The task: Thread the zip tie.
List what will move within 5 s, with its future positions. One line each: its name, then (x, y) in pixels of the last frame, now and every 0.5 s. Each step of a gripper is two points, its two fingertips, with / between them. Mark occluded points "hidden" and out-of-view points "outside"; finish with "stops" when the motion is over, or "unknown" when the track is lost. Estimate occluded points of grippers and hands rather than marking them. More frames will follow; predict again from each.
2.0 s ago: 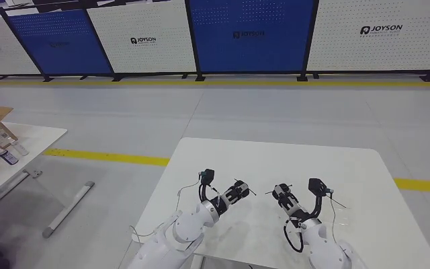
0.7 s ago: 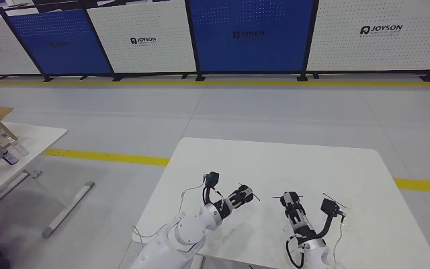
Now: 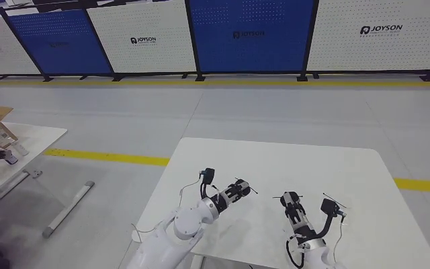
black zip tie: (288, 196) (289, 200) (284, 202) (278, 203) stops
robot's right gripper: (285, 192)/(285, 192) (285, 195)/(285, 195) (278, 199)/(278, 199) (274, 200)/(274, 200) (277, 197)/(277, 198) (276, 198)/(276, 198) stops

